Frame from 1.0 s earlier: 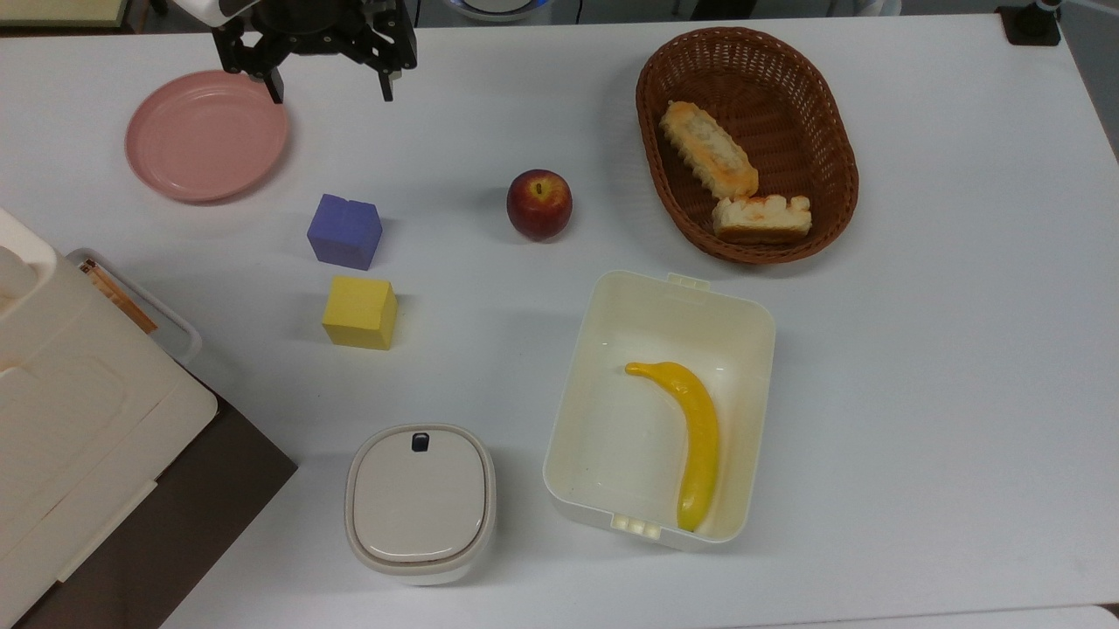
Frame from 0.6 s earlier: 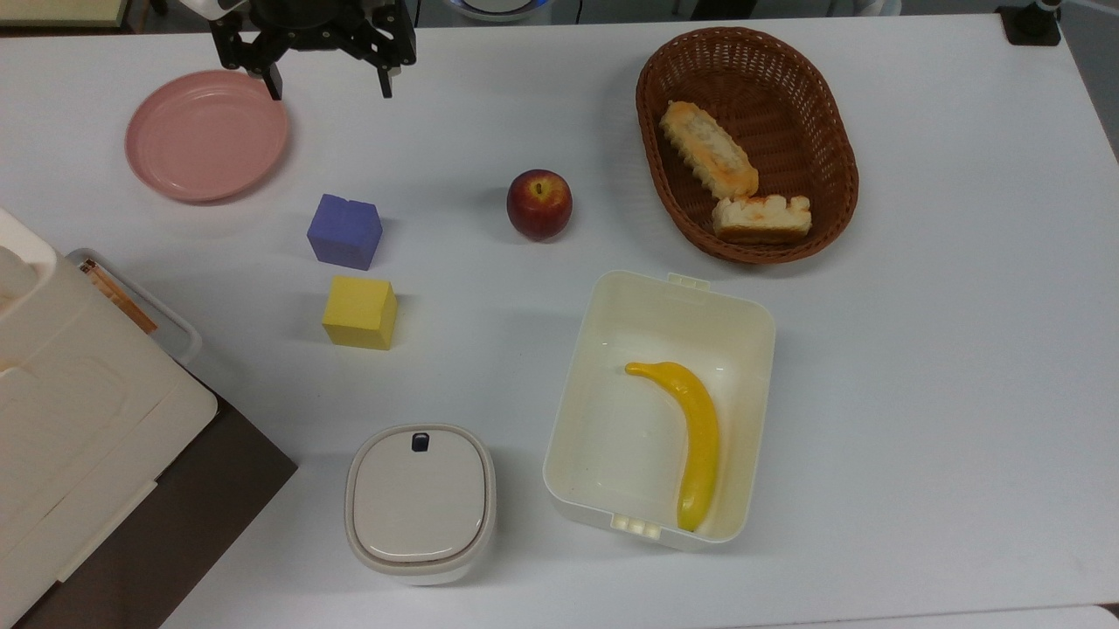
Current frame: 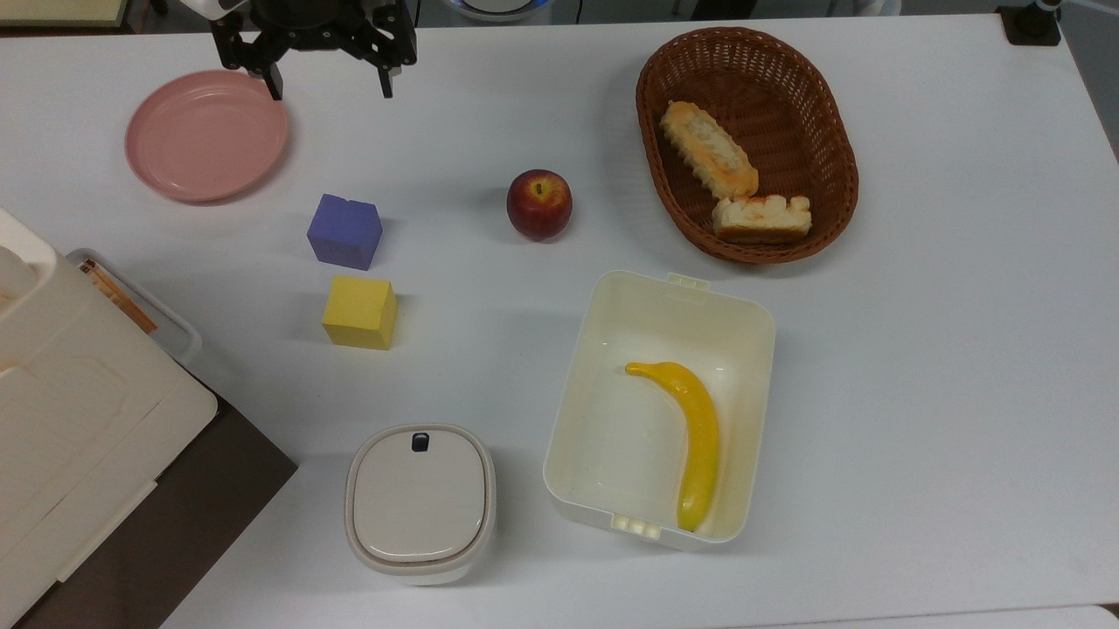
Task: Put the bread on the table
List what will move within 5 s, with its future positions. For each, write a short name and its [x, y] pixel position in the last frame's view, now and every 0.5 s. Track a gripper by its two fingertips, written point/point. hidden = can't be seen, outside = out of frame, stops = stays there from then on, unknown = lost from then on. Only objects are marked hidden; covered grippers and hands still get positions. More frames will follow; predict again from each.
gripper: [288, 94]/[388, 92] [291, 95]/[390, 92] [291, 96]/[391, 92] [290, 96]/[390, 91] [290, 96]/[389, 91] [291, 95]/[391, 90] [330, 107]/[428, 97] [492, 131]/[578, 103] [620, 149]/[688, 110] [710, 190]/[760, 146] [738, 226]/[779, 182]

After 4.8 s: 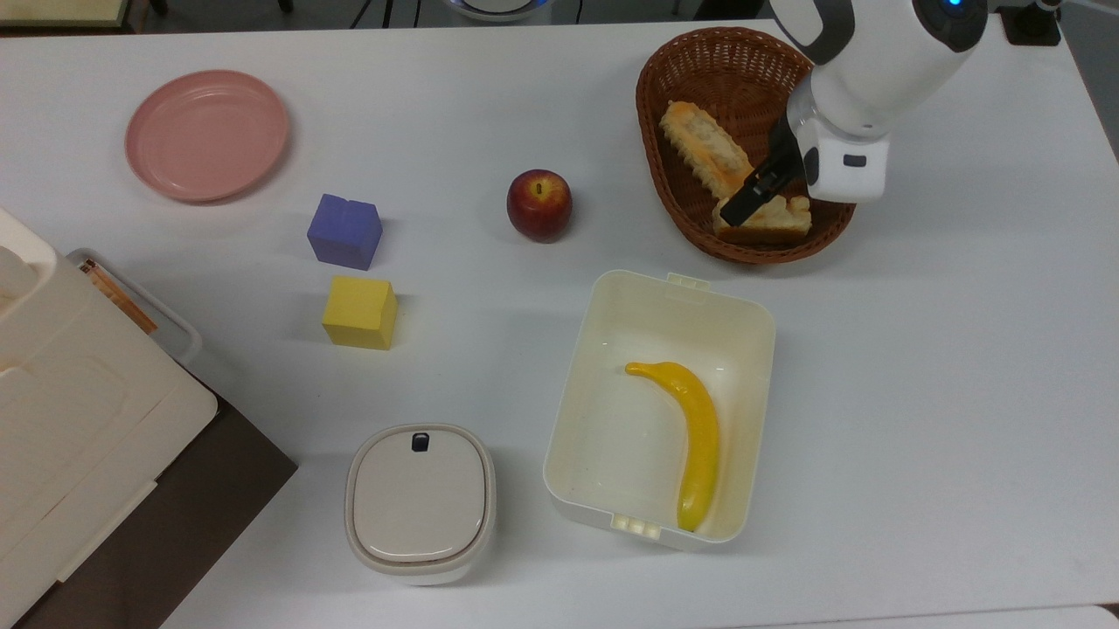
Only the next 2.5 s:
thick bread slice: [762, 218] [762, 220] [756, 183] [690, 86] [526, 98] [437, 175]
gripper: [731, 216]/[776, 172] [747, 224]/[769, 200] [748, 180]/[755, 173] [681, 72]/[688, 67] [515, 73]/[524, 70] [394, 79]/[461, 62]

